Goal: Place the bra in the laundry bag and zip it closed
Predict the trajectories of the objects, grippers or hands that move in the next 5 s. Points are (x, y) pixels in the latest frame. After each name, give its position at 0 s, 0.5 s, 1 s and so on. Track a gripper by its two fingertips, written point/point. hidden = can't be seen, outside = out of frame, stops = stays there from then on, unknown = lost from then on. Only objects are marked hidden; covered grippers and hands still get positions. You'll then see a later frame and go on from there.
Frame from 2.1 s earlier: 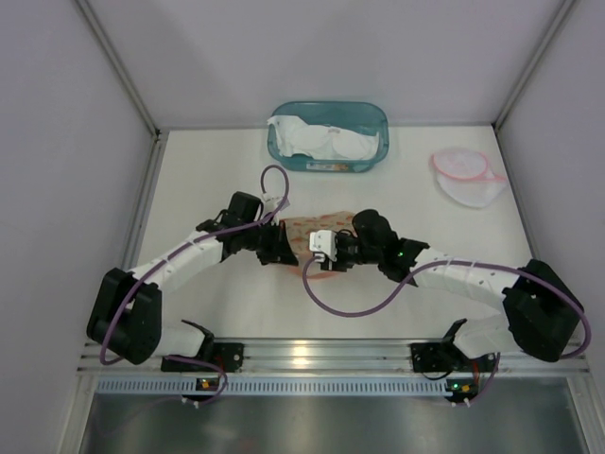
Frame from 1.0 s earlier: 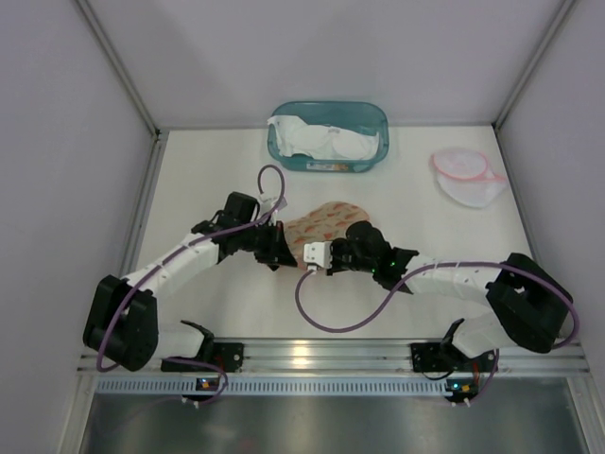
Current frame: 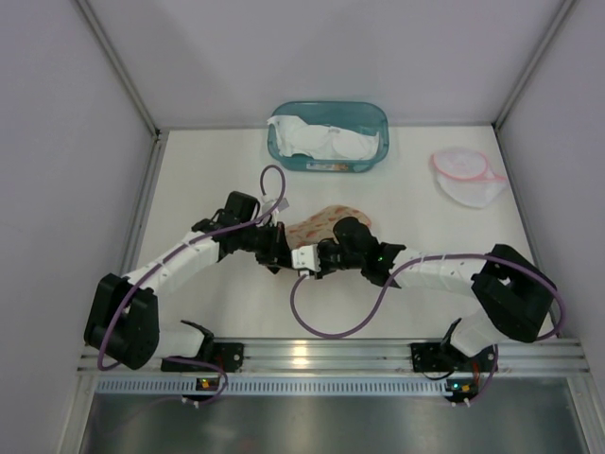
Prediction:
orange patterned laundry bag: (326, 236) (326, 236) (327, 236) (324, 242) (323, 246) (323, 246) (323, 247) (324, 249) stops
robot's left gripper: (298, 267)/(298, 267) (297, 264)/(297, 264) (275, 235)/(290, 244) (258, 242)/(271, 264) (266, 239)/(278, 263) (268, 248)/(277, 275) (270, 245)/(279, 273) (271, 237)/(283, 265) (287, 240)/(297, 271) (286, 236)/(299, 266) (278, 260)/(283, 269)
robot's right gripper: (300, 259)/(300, 255) (301, 255)/(301, 255) (304, 254)/(304, 254) (307, 259)/(307, 259) (307, 263)/(307, 263) (308, 263)/(308, 263) (308, 265)/(308, 264) (308, 266)/(308, 266) (307, 268)/(307, 268) (308, 266)/(308, 266) (309, 257)/(309, 256)

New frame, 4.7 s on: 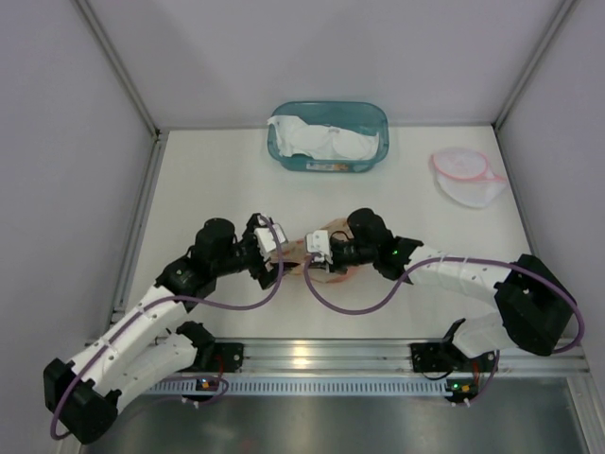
robot's left gripper: (277, 238)/(291, 269) (291, 267)/(292, 268) (289, 254)/(293, 258) (295, 254)/(297, 258) (297, 249)/(298, 251) (295, 248)/(297, 250) (293, 245)/(294, 246) (285, 246)/(288, 250) (296, 263)/(297, 269) (305, 264)/(306, 276) (306, 256)/(307, 268)
robot's right gripper: (308, 264)/(308, 263) (308, 255)/(308, 255) (303, 248)/(303, 248) (297, 247)/(297, 247) (298, 249)/(298, 249) (301, 253)/(301, 253) (301, 254)/(301, 254) (301, 254)/(301, 254) (302, 264)/(302, 264) (302, 264)/(302, 264) (304, 269)/(304, 269)

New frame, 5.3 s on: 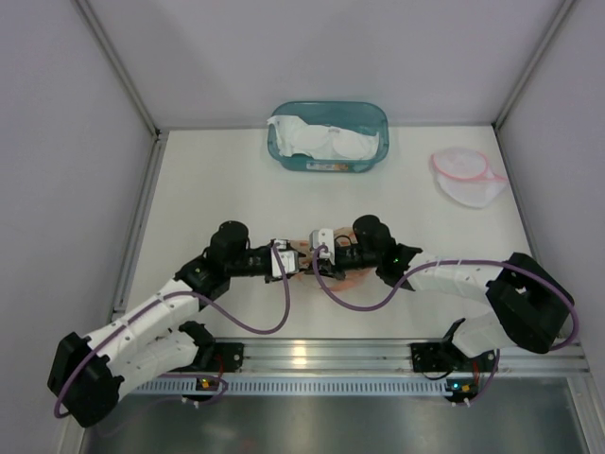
orange patterned laundry bag: (333, 257) (334, 257) (332, 255) (329, 250) (331, 244) (333, 242) (332, 242) (337, 239) (346, 238) stops
robot's left gripper: (306, 257)/(307, 269) (309, 263)/(309, 270) (309, 268)/(309, 268) (295, 267)/(295, 267) (296, 266)/(296, 266) (301, 262)/(301, 262) (294, 266)/(294, 266) (284, 274)/(284, 275) (289, 263)/(298, 273) (293, 256)/(304, 259) (296, 252)/(306, 254)
robot's right gripper: (304, 270)/(304, 270) (305, 270)/(305, 269) (305, 270)/(305, 270) (313, 265)/(313, 264) (322, 270)/(322, 254) (312, 264)/(311, 255) (310, 261)/(310, 260) (320, 259)/(320, 259) (314, 253)/(314, 253) (307, 252)/(307, 252) (307, 251)/(307, 251)

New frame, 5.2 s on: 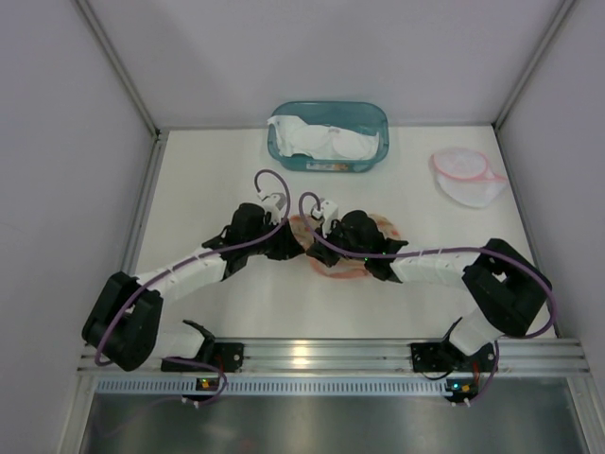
orange patterned laundry bag: (345, 243) (347, 246) (350, 249) (346, 253) (343, 256) (343, 251) (343, 246) (344, 244) (346, 242) (348, 237) (355, 233)
robot's left gripper: (301, 249)/(304, 250) (295, 248)/(295, 248) (281, 244)/(284, 244) (295, 258)/(301, 261) (295, 259)/(296, 259) (279, 253)/(279, 253) (287, 261)/(287, 261) (293, 265)/(293, 265) (292, 265)/(292, 265) (293, 265)/(293, 265) (322, 279)/(322, 279)
robot's right gripper: (307, 251)/(307, 251) (307, 250)/(307, 250) (314, 263)/(314, 263) (304, 262)/(304, 262) (302, 262)/(302, 262) (309, 260)/(309, 260) (325, 274)/(328, 249) (302, 279)/(302, 262) (311, 268)/(311, 268) (336, 285)/(334, 269) (327, 277)/(327, 259)

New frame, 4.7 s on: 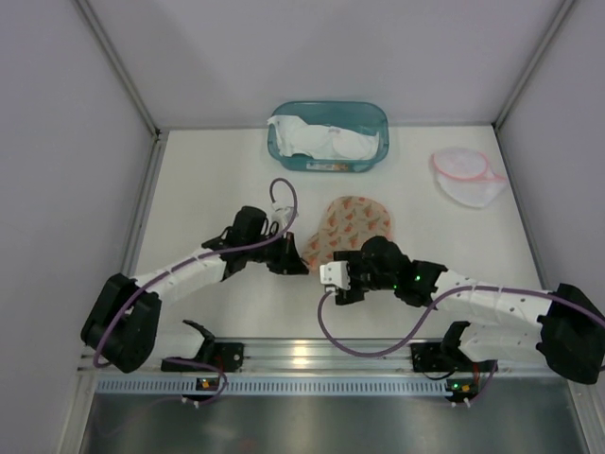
robot's left gripper: (309, 272)/(309, 272) (325, 274)/(325, 274) (320, 269)/(320, 269) (303, 257)/(304, 257) (302, 242)/(313, 240) (313, 261)/(322, 245) (319, 261)/(328, 244) (319, 264)/(328, 247) (318, 265)/(328, 248) (324, 265)/(335, 247) (312, 261)/(322, 245)
robot's right gripper: (335, 287)/(334, 262) (330, 283)/(329, 262) (337, 269)/(337, 268) (351, 276)/(351, 275) (342, 268)/(342, 267) (337, 265)/(338, 265) (335, 268)/(335, 268) stops

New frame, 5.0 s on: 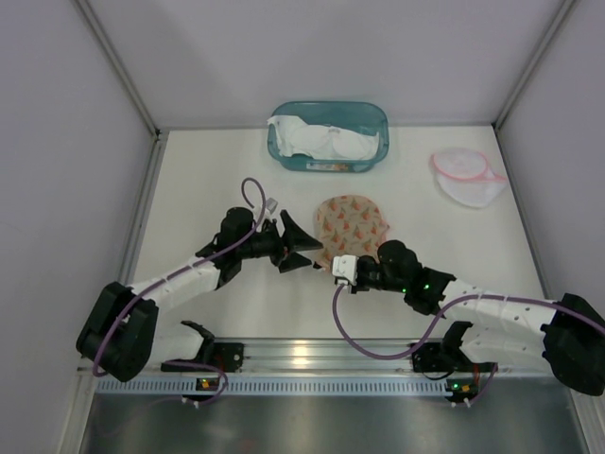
robot's left gripper: (312, 261)/(322, 245) (313, 269)/(325, 253) (315, 269)/(327, 252) (323, 270)/(335, 254) (331, 270)/(344, 252) (316, 259)/(327, 244) (301, 255)/(305, 253) (306, 265)/(310, 272) (309, 267)/(314, 277) (316, 273)/(317, 275) (317, 272)/(317, 272)

